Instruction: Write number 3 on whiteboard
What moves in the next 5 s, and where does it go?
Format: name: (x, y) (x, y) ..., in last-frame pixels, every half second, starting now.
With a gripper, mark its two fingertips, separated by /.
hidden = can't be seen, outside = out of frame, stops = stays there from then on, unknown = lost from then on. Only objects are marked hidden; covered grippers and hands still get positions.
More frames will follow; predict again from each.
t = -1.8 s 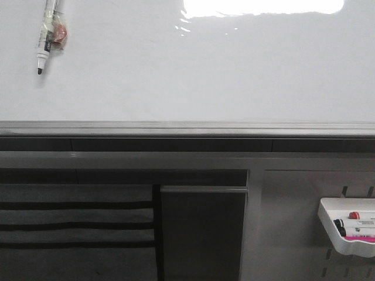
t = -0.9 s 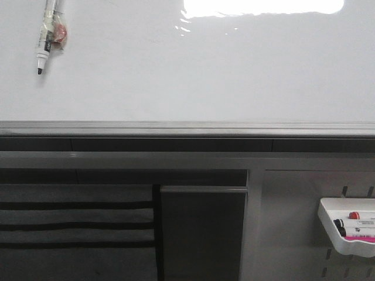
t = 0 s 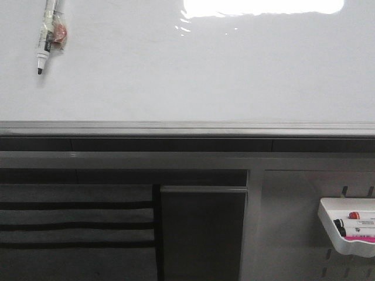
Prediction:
black whiteboard marker with taped red magnet: (47, 33) (47, 33) (47, 33) (47, 33) (47, 33) (47, 33) (53, 31) (60, 29) (83, 31) (152, 47) (156, 47)
left gripper: outside outside outside outside outside (69, 54)/(63, 26) (67, 55)/(68, 32) (63, 56)/(69, 37) (64, 70)/(64, 46) (96, 109)/(106, 82) (98, 111)/(109, 84)
right gripper: outside outside outside outside outside outside outside outside outside (276, 32)/(286, 13) (173, 50)/(182, 31)

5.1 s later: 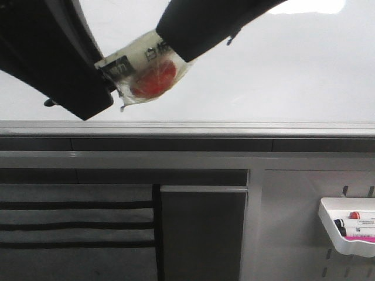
black whiteboard marker with taped red magnet: (156, 47) (157, 46) (157, 46) (156, 47) (232, 19) (285, 0) (286, 0) (236, 16) (232, 34) (228, 60) (213, 57)
left gripper: (98, 111)/(109, 84) (100, 109)/(110, 83) (100, 110)/(110, 83) (98, 114)/(109, 76) outside outside outside outside outside outside outside
right gripper: (171, 47)/(182, 30) (172, 48)/(182, 32) (168, 63)/(176, 40) (168, 62)/(175, 40) outside outside outside (223, 19)/(232, 20) (237, 32)/(247, 32) (231, 58)/(241, 58) (220, 58)/(230, 54)

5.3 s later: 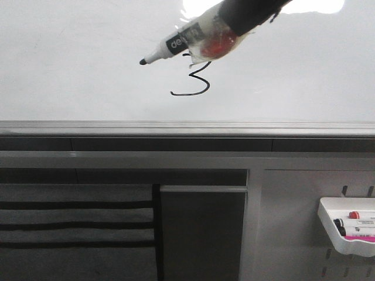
black whiteboard marker with taped red magnet: (214, 24) (226, 10) (223, 5) (223, 5) (222, 3) (202, 2) (102, 10) (35, 27) (28, 41) stops
left gripper: outside outside (75, 46)/(70, 9) (180, 62)/(176, 23) (186, 58)/(184, 27) (172, 51)/(171, 22) (93, 49)/(91, 17) (40, 61)/(44, 30) (39, 73)/(45, 45) (44, 72)/(44, 44) outside
right gripper: (229, 26)/(237, 19) (249, 16)/(255, 6) (246, 12)/(252, 2) (246, 12)/(252, 2) (246, 10)/(252, 0) outside outside outside outside outside outside

